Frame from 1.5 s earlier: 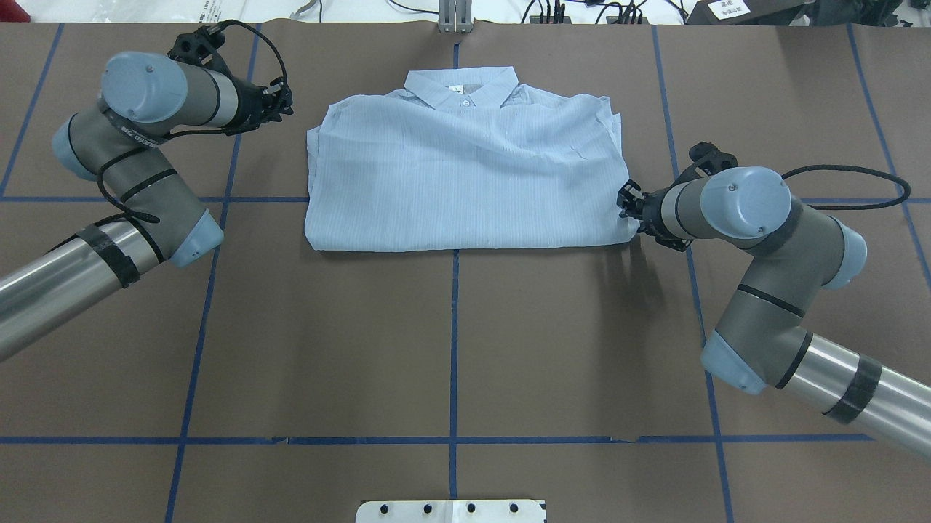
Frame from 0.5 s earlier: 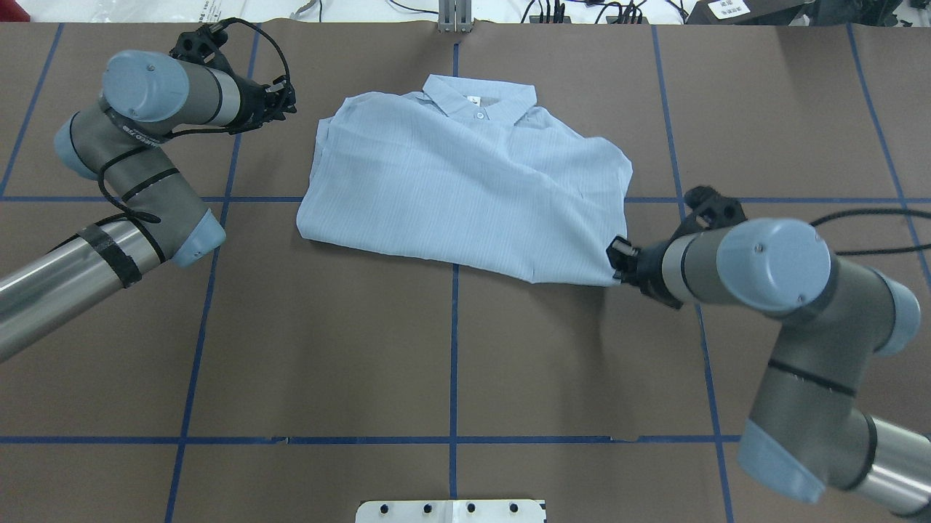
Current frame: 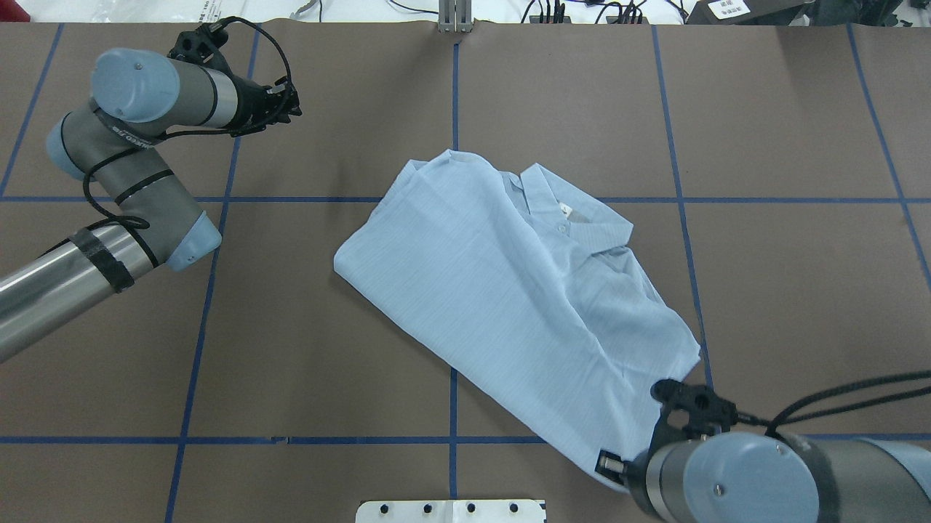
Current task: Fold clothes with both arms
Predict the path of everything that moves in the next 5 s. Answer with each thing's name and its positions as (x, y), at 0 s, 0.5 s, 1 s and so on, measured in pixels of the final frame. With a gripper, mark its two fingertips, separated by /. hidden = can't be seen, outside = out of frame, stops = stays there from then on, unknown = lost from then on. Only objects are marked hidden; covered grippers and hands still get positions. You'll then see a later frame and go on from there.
light blue collared shirt: (518, 299) (527, 323) (535, 347) (537, 352) (537, 352) (537, 352) (537, 351) (524, 341) (479, 302) (432, 260) (429, 260)
robot's left gripper: (289, 119)/(300, 112) (289, 149)/(300, 140) (284, 222)/(299, 208) (302, 283)/(325, 262) (354, 307)/(378, 286) (360, 313)/(382, 295) (368, 302)/(373, 298) (353, 273)/(354, 273) (337, 162)/(337, 162) (350, 104)/(350, 104) (322, 97)/(333, 92)
robot's right gripper: (627, 472)/(627, 472) outside (589, 498)/outside (601, 355)/(659, 403) (604, 314)/(659, 359) (606, 311)/(660, 355) (607, 311)/(660, 355) (607, 307)/(660, 350) (608, 304)/(661, 348) (609, 301)/(661, 345) (580, 294)/(630, 338)

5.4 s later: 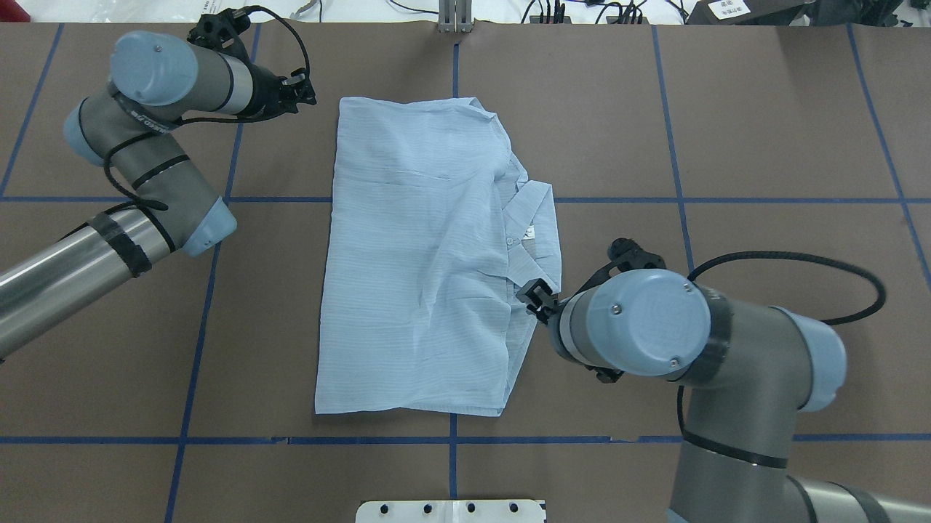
robot's left gripper: (298, 108)/(314, 100) (288, 117)/(305, 109) (289, 116)/(306, 107) (289, 116)/(307, 107) (288, 117)/(305, 108) (288, 117)/(305, 108) (288, 117)/(305, 108) (289, 120)/(306, 110) (289, 163)/(304, 150) (303, 265)/(321, 247) (311, 326)/(333, 301)
robot's right gripper: (536, 308)/(582, 353) (495, 334)/(527, 385) (483, 358)/(511, 409) (483, 372)/(509, 419) (484, 373)/(509, 419) (490, 385)/(501, 406) (492, 395)/(494, 398) (492, 393)/(493, 394) (501, 395)/(502, 397) stops

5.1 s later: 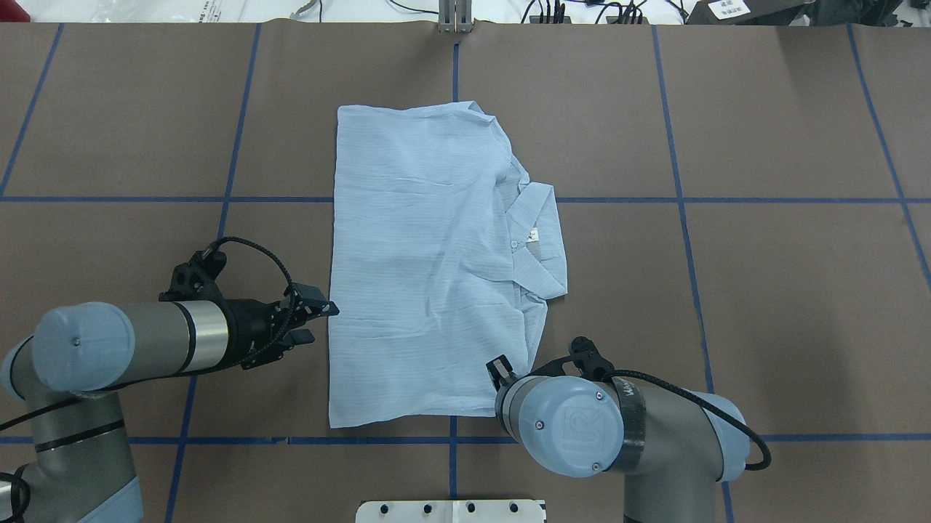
light blue collared shirt: (435, 264) (436, 265) (437, 267) (438, 267) (438, 267) (438, 267) (440, 273) (451, 297) (458, 295) (464, 280) (465, 262)
robot's left gripper: (313, 333)/(336, 308) (316, 364)/(341, 337) (320, 382)/(346, 355) (332, 415)/(355, 391) (336, 431)/(357, 409) (342, 431)/(355, 417) (353, 425)/(354, 425) (360, 433)/(361, 432) (368, 429)/(368, 429) (385, 302)/(386, 302) (374, 218)/(375, 218)
robot's right gripper: (507, 398)/(507, 399) (510, 399)/(511, 400) (512, 398)/(512, 400) (513, 400)/(514, 401) (513, 400)/(514, 401) (513, 400)/(513, 401) (513, 399)/(514, 401) (521, 425)/(522, 426) (539, 427)/(539, 428) (542, 311)/(543, 312) (537, 218)/(537, 219)

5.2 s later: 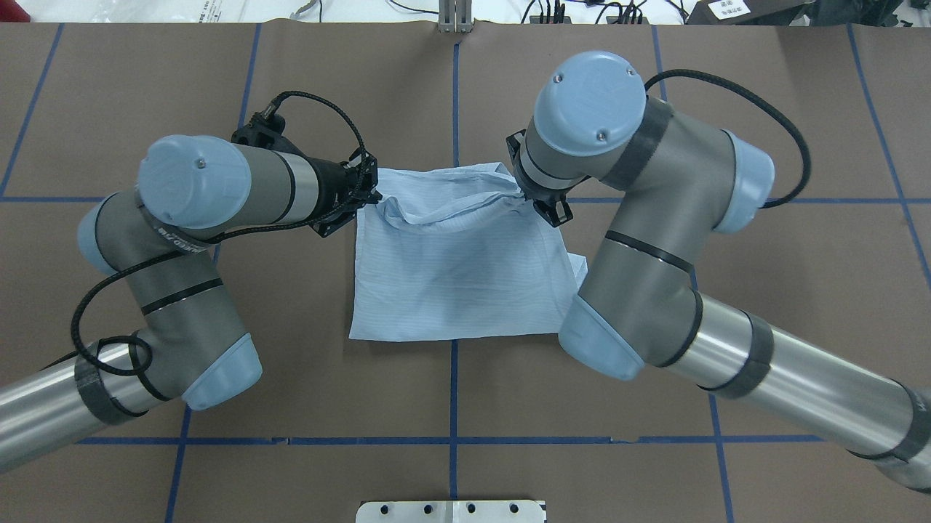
light blue collared shirt: (463, 257) (464, 244) (463, 234) stops
robot's left gripper: (376, 197)/(377, 196) (376, 169)/(376, 169) (358, 159)/(359, 158) (325, 153)/(355, 123) (262, 146)/(305, 127) (111, 127)/(158, 137) (5, 137)/(49, 156) outside/(10, 187) outside outside outside
robot's right gripper: (528, 194)/(529, 195) (515, 155)/(516, 156) (508, 141)/(512, 146) (519, 103)/(548, 131) (600, 96)/(643, 124) (748, 109)/(800, 123) (865, 142)/(920, 146) (890, 161)/outside outside outside outside

